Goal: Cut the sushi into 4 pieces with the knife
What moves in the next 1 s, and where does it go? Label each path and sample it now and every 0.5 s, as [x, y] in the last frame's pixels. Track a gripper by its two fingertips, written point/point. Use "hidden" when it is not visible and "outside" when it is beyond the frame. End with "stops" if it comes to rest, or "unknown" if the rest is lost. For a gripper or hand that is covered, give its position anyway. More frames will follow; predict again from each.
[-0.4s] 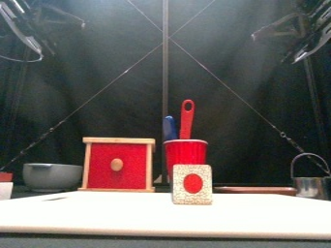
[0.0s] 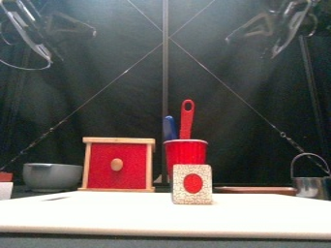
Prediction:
robot's left gripper: [91, 32]/[91, 32] [102, 42]/[102, 42] [102, 46]/[102, 45]
robot's right gripper: [237, 37]/[237, 37] [196, 51]/[196, 66] [180, 84]/[182, 96]

